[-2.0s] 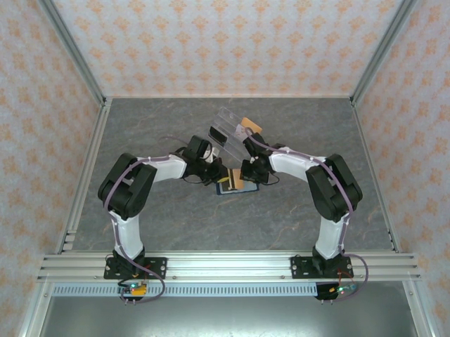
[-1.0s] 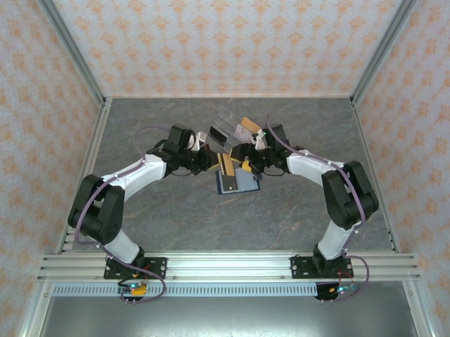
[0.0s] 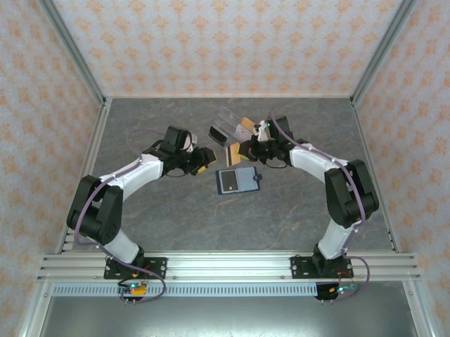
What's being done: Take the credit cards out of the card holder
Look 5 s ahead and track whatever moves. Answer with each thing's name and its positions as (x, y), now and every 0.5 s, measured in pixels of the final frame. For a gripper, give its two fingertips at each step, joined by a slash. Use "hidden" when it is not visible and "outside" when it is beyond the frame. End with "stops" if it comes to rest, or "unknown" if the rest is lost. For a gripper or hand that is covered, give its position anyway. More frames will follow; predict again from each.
gold credit card: (233, 154) (245, 129) (252, 118) (253, 124) stops
robot's left gripper: (207, 166)/(215, 160) (184, 172)/(203, 164) (179, 172)/(201, 164) (180, 173)/(202, 164) (180, 173)/(202, 164) (181, 174)/(203, 165) (192, 178)/(213, 169) (203, 180)/(221, 172) (220, 178)/(226, 176) (222, 180)/(224, 179) (222, 180)/(222, 180)
robot's right gripper: (236, 153)/(237, 153) (257, 120)/(257, 120) (253, 119)/(253, 119) (252, 123)/(252, 123) (250, 124)/(256, 118) (253, 134)/(265, 133) (233, 168)/(240, 171) (235, 175)/(238, 177) stops

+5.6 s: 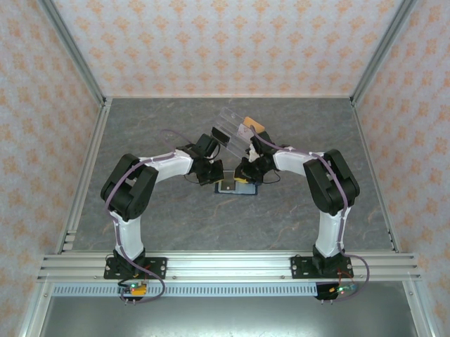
black credit card: (228, 180) (228, 180) (228, 180) (226, 180) (229, 180) (231, 179) (231, 178) (231, 177) (230, 171) (224, 157) (221, 145)
robot's left gripper: (221, 179)/(221, 179) (221, 179)/(221, 179) (221, 179)/(221, 179) (220, 179)/(220, 179) (216, 180)/(220, 179) (216, 180)/(220, 178) (221, 180)/(223, 180) (223, 181)/(223, 180) (219, 180)/(222, 179) (205, 159)/(218, 151) (216, 147)/(222, 139)
robot's right gripper: (235, 178)/(237, 179) (235, 179)/(237, 180) (234, 179)/(237, 180) (232, 179)/(234, 180) (236, 179)/(237, 179) (239, 178)/(239, 178) (237, 176)/(237, 176) (233, 175)/(235, 177) (241, 173)/(241, 173) (232, 155)/(232, 155) (225, 142)/(225, 142)

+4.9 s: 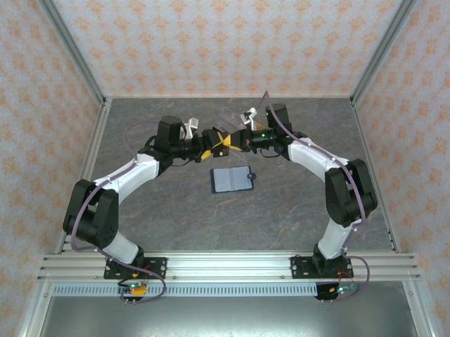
black credit card: (220, 146) (222, 142) (221, 137) stops
robot's left gripper: (213, 150)/(223, 140) (219, 139)/(220, 138) (218, 134)/(218, 134) (214, 135)/(215, 133) (186, 164)/(201, 148) (180, 170)/(197, 155) (181, 175)/(198, 160) (181, 175)/(198, 160) (181, 175)/(198, 161) (184, 173)/(201, 161) (208, 178)/(221, 172)
robot's right gripper: (225, 144)/(225, 144) (227, 140)/(227, 140) (225, 138)/(227, 142) (223, 139)/(223, 139) (227, 130)/(227, 130) (223, 131)/(223, 131) (224, 134)/(224, 134) (222, 135)/(224, 133) (222, 134)/(227, 131) (236, 150)/(247, 149) (240, 177)/(248, 178)

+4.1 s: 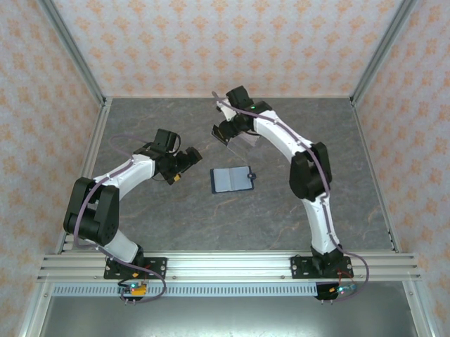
robot's left gripper: (181, 176)/(198, 161) (189, 172)/(207, 160) (210, 179)/(221, 174) (213, 180)/(221, 177) (215, 180)/(223, 176) (221, 180)/(224, 179) (231, 177)/(231, 177) (213, 171)/(228, 165) (145, 158)/(169, 148) (107, 174)/(131, 162) (121, 165)/(146, 158)
robot's right gripper: (224, 132)/(230, 128) (238, 162)/(249, 163) (239, 178)/(248, 179) (240, 182)/(248, 184) (240, 182)/(248, 183) (240, 182)/(247, 183) (239, 182)/(247, 183) (249, 162)/(264, 166) (305, 140)/(331, 151) (322, 160)/(346, 171) (309, 152)/(333, 159)

